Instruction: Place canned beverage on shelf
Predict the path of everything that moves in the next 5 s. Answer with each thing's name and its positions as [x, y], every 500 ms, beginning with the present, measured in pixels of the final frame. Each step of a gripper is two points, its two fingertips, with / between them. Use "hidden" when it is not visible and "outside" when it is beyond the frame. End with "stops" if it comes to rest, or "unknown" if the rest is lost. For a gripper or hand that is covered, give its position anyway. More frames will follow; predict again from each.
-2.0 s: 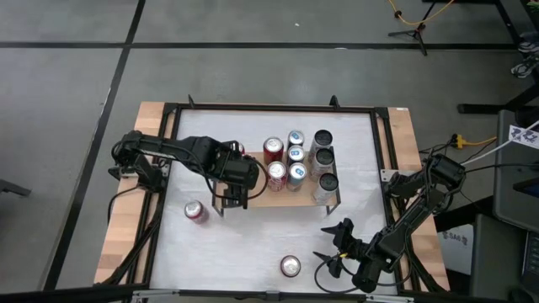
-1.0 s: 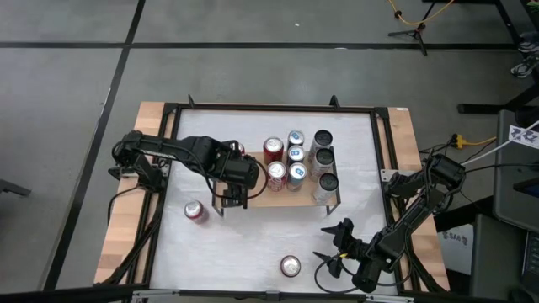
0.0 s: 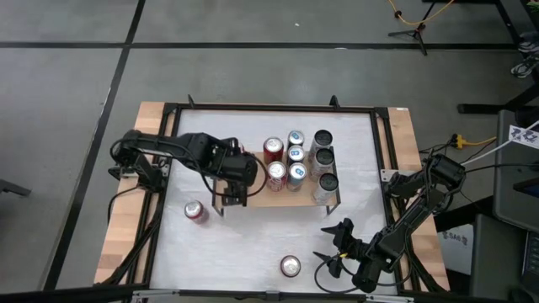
robot's left gripper: [241, 165]/[243, 187] [246, 158]/[249, 181] [246, 196]/[246, 222] [238, 209]/[240, 233] [244, 199]/[250, 220] [241, 187]/[247, 206] [240, 186]/[246, 206] [230, 208]/[233, 231] [212, 210]/[216, 232] [185, 195]/[198, 210] [183, 200]/[198, 213]

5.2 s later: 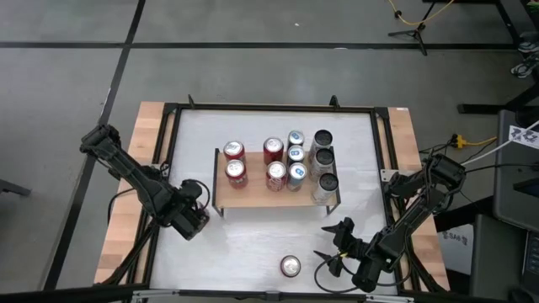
red soda can: hidden hidden hidden hidden hidden hidden [217, 261] [237, 247] [235, 224] [233, 202] [232, 197]
robot's left gripper: [184, 201]/[199, 212] [188, 202]/[203, 213] [189, 202]/[203, 214] [189, 201]/[203, 214] [190, 203]/[202, 213] [191, 217]/[200, 230] [209, 248]/[214, 263] [235, 229]/[237, 247] [233, 197]/[237, 215] [228, 182]/[230, 201] [230, 182]/[228, 201]

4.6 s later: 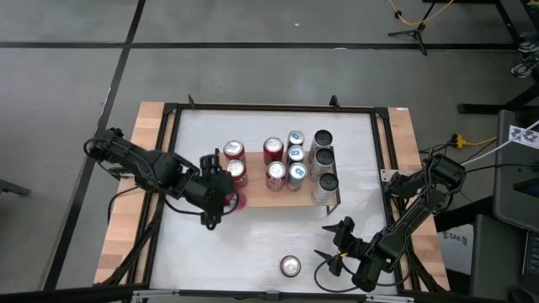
robot's left gripper: [228, 182]/[229, 201] [230, 182]/[228, 201] [231, 182]/[226, 201] [233, 185]/[227, 204] [233, 184]/[227, 204] [234, 180]/[228, 201] [234, 179]/[229, 201] [234, 178]/[230, 199] [237, 178]/[233, 200] [238, 178]/[236, 202] [222, 193]/[219, 221]
robot's right gripper: [314, 249]/[322, 228] [314, 249]/[322, 228] [314, 249]/[322, 228] [314, 250]/[322, 228] [314, 250]/[322, 228] [314, 250]/[322, 228] [314, 250]/[322, 228] [314, 250]/[322, 228] [314, 250]/[322, 229] [312, 254]/[319, 233] [310, 279]/[311, 253]

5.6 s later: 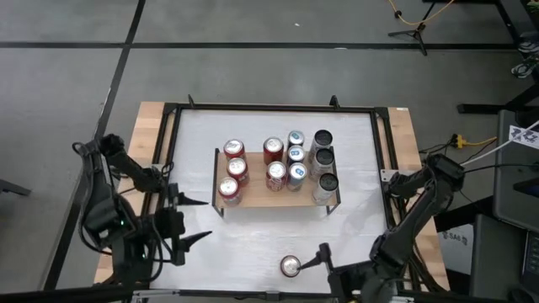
robot's left gripper: [209, 204]/[212, 230] [225, 237]/[227, 262] [240, 259]/[240, 282] [266, 279]/[265, 301] [276, 277]/[274, 298] [280, 272]/[279, 291] [282, 263]/[283, 282] [276, 263]/[278, 283] [271, 273]/[272, 293] [285, 275]/[285, 296] [284, 274]/[285, 295]
robot's right gripper: [305, 301]/[297, 270] [302, 292]/[295, 262] [311, 292]/[306, 263] [315, 294]/[311, 265] [310, 291]/[308, 264] [302, 288]/[301, 261] [304, 291]/[302, 264] [304, 290]/[302, 263] [300, 281]/[300, 254] stops

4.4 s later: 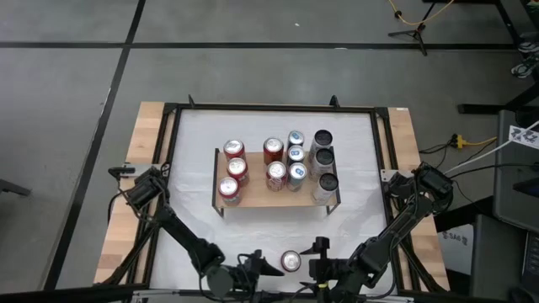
silver-topped soda can: [291, 261] [291, 261] [291, 260] [291, 256] [291, 255] [291, 255] [290, 255] [290, 254] [292, 252] stops
robot's left gripper: [284, 275]/[284, 296] [284, 274]/[285, 295] [285, 270]/[286, 290] [283, 255]/[288, 275] [279, 256]/[283, 278] [280, 277]/[279, 300] [284, 267]/[286, 288] [284, 262]/[286, 283] [284, 252]/[289, 272] [283, 253]/[288, 274] [279, 263]/[282, 284]
robot's right gripper: [300, 281]/[300, 254] [300, 281]/[300, 254] [300, 282]/[301, 255] [302, 289]/[301, 262] [303, 290]/[301, 263] [303, 280]/[303, 253] [301, 278]/[301, 251] [301, 286]/[299, 258] [300, 288]/[298, 260] [301, 288]/[299, 260] [306, 294]/[301, 266]

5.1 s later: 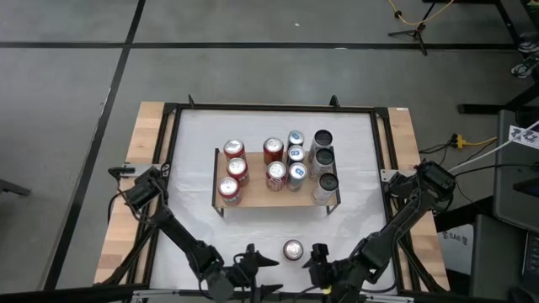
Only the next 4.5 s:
robot's left gripper: [279, 264]/[282, 285] [285, 263]/[288, 283] [288, 256]/[291, 276] [287, 250]/[292, 270] [281, 257]/[284, 279] [277, 263]/[280, 285] stops
robot's right gripper: [308, 297]/[303, 269] [308, 275]/[308, 249] [304, 280]/[304, 253] [304, 286]/[302, 259] [305, 292]/[303, 263] [297, 281]/[294, 250] [293, 265]/[292, 237] stops

